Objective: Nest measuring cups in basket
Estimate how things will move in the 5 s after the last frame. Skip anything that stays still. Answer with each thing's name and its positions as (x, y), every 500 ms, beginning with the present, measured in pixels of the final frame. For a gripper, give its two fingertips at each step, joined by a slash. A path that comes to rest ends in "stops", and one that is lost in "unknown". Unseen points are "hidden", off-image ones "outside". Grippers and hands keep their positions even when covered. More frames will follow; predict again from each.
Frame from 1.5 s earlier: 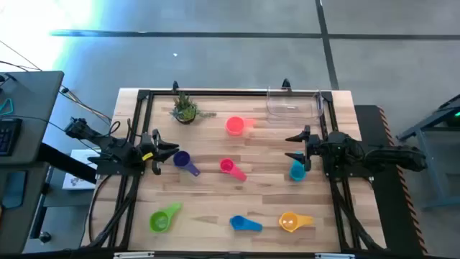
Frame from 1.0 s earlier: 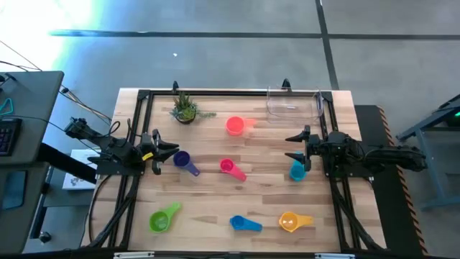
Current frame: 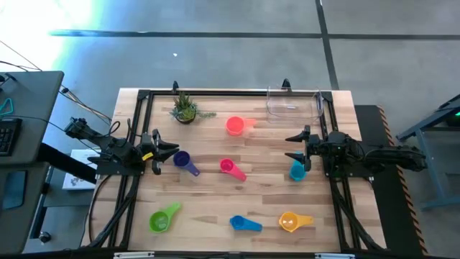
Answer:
robot's left gripper: (179, 147)/(179, 150) (179, 147)/(179, 150) (179, 147)/(179, 150) (179, 148)/(179, 151) (179, 147)/(179, 149) (169, 131)/(169, 134) (196, 120)/(198, 123) (222, 127)/(223, 129) (226, 125)/(226, 127) (231, 124)/(231, 127) (232, 124)/(232, 129)

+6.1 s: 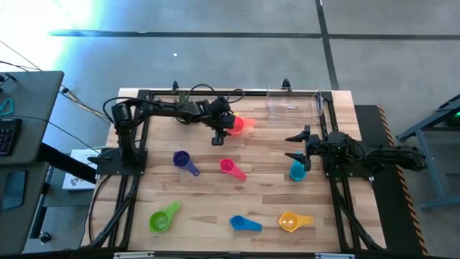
coral measuring cup: (239, 125) (237, 125) (232, 124) (226, 131) (214, 157) (215, 182) (219, 195) (219, 198) stops
robot's left gripper: (232, 130)/(231, 135) (232, 132)/(232, 134) (230, 134)/(230, 134) (223, 142)/(223, 142) (210, 170)/(210, 170) (209, 196)/(209, 196) (215, 210)/(215, 211) (215, 211)/(215, 212) (213, 206)/(211, 211) (182, 202)/(182, 208) (156, 219)/(158, 225)

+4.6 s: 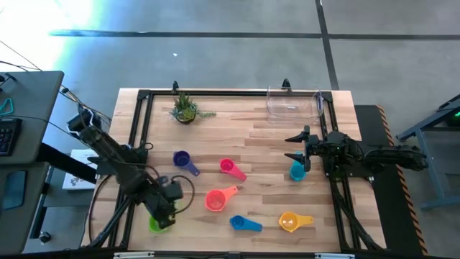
green measuring cup: (164, 219) (164, 219) (164, 219) (164, 219) (165, 217) (167, 217) (180, 210) (198, 199) (216, 188) (219, 189) (219, 193)
robot's left gripper: (174, 205)/(175, 211) (155, 221)/(156, 227) (157, 231)/(158, 237) (158, 229)/(159, 235) (162, 229)/(162, 233) (162, 230)/(162, 231) (172, 223)/(172, 223) (193, 207)/(193, 207) (209, 199)/(209, 199) (214, 201)/(214, 202) (214, 204)/(214, 204)

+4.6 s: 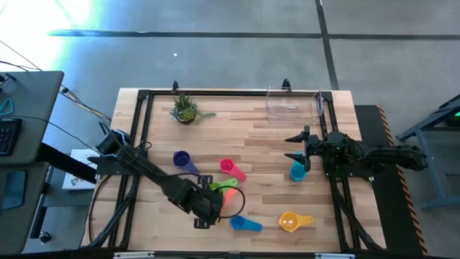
green measuring cup: (219, 190) (218, 194) (218, 196) (218, 199) stops
robot's left gripper: (214, 202)/(214, 202) (214, 205)/(213, 205) (214, 209)/(214, 209) (213, 211)/(212, 212) (212, 208)/(211, 213) (204, 199)/(204, 205) (196, 177)/(196, 182) (190, 150)/(189, 156) (183, 131)/(183, 136) (179, 146)/(179, 151) (179, 162)/(178, 167)

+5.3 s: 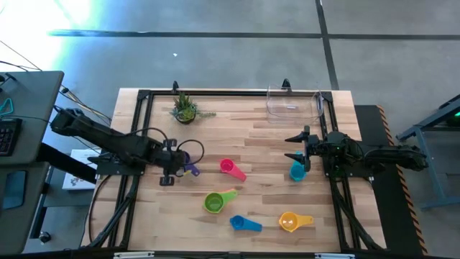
purple measuring cup: (185, 162) (185, 162) (185, 162) (186, 162) (190, 164) (199, 168) (208, 172) (214, 178) (216, 187) (217, 197) (219, 200)
robot's left gripper: (180, 164)/(180, 168) (181, 163)/(180, 169) (182, 164)/(181, 171) (185, 166)/(184, 169) (185, 168)/(185, 168) (195, 169)/(195, 169) (207, 173)/(207, 173) (217, 184)/(217, 184) (215, 193)/(216, 193) (217, 201)/(217, 202) (220, 204)/(220, 205)

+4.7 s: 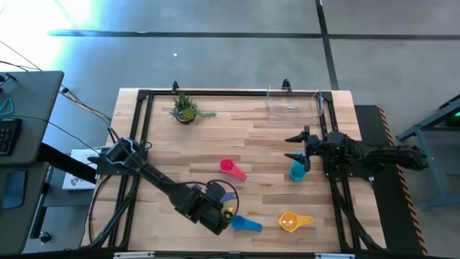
robot's left gripper: (219, 205)/(219, 205) (220, 203)/(220, 203) (217, 202)/(221, 205) (217, 204)/(221, 207) (216, 204)/(220, 207) (219, 203)/(223, 206) (221, 195)/(225, 199) (216, 178)/(220, 183) (210, 169)/(213, 173) (203, 160)/(206, 165) (193, 145)/(195, 150)

